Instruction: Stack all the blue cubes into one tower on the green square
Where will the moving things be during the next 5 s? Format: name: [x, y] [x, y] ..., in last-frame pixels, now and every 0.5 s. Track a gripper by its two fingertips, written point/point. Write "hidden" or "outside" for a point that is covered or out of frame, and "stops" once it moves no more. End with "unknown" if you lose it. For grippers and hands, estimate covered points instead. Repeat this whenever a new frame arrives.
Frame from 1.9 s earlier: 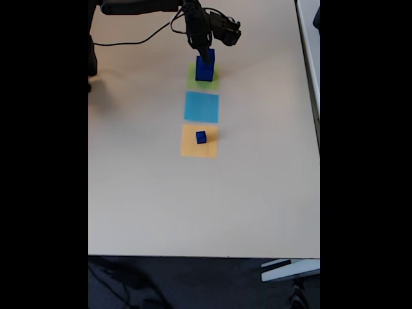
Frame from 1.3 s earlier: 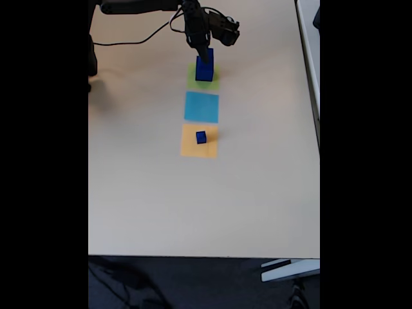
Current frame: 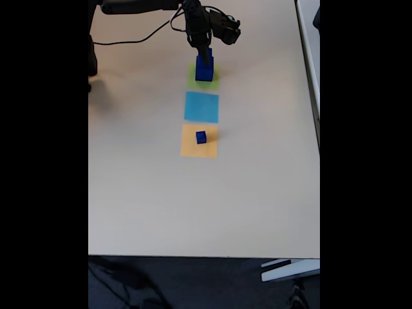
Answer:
gripper: [209, 52]/[209, 65] [210, 52]/[210, 62] [210, 54]/[210, 63] [210, 54]/[210, 63] [210, 53]/[210, 62] [210, 52]/[210, 62] [211, 52]/[211, 61] [211, 52]/[211, 62] [212, 51]/[212, 64] [229, 42]/[231, 61] [241, 57]/[244, 76]

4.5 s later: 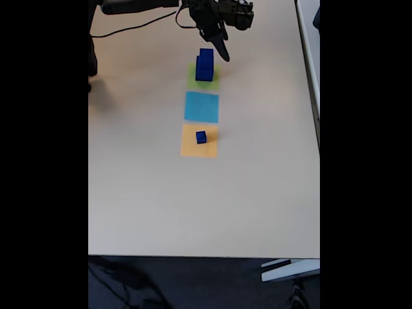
gripper: [229, 42]/[231, 61] [241, 57]/[244, 76] [230, 92]/[231, 111] [218, 111]/[221, 128] [202, 124]/[205, 140] [202, 126]/[204, 139] [204, 127]/[206, 140] [203, 129]/[205, 142] stops

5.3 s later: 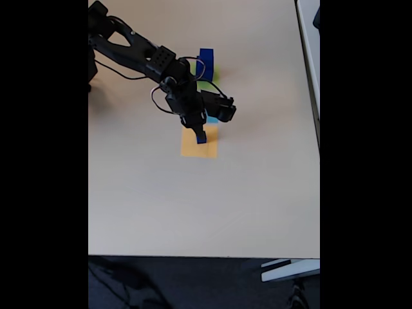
gripper: [203, 131]/[204, 137] [202, 131]/[202, 133] [202, 129]/[203, 131] [210, 101]/[210, 103] [203, 107]/[203, 108] [202, 108]/[202, 110] [201, 107]/[201, 108] [201, 107]/[201, 117] [221, 97]/[222, 108] [218, 112]/[220, 125] [209, 126]/[211, 139]

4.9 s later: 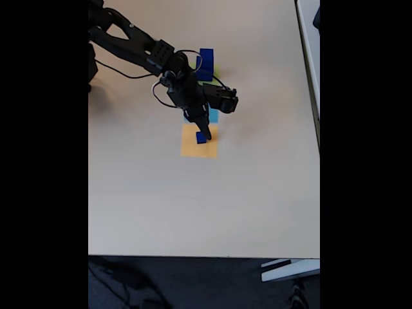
small blue cube: [201, 137] [201, 137] [201, 135] [210, 111] [216, 85] [217, 53] [215, 45] [210, 47] [208, 50] stops
gripper: [210, 125]/[212, 138] [203, 131]/[204, 143] [203, 132]/[203, 137] [206, 123]/[206, 127] [218, 77]/[218, 82] [220, 50]/[220, 54] [216, 43]/[216, 48] [212, 45]/[212, 49] [210, 48]/[210, 53] stops

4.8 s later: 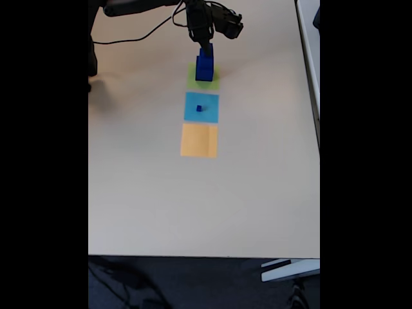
gripper: [210, 48]/[210, 53] [210, 48]/[210, 55] [211, 48]/[211, 58] [224, 32]/[226, 44] [228, 61]/[230, 72] [212, 93]/[214, 107] [205, 100]/[205, 114] [202, 100]/[202, 114] [201, 103]/[201, 115] [201, 105]/[200, 115] [201, 106]/[201, 109]

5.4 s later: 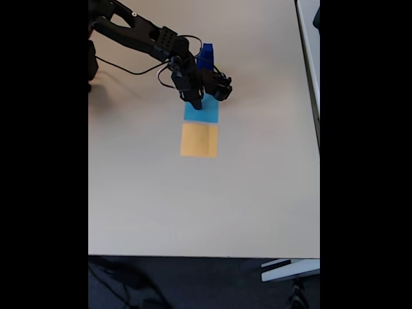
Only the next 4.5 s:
gripper: [201, 105]/[201, 107] [209, 81]/[209, 83] [216, 52]/[216, 54] [215, 42]/[215, 44] [210, 41]/[211, 43] [210, 43]/[211, 44] stops

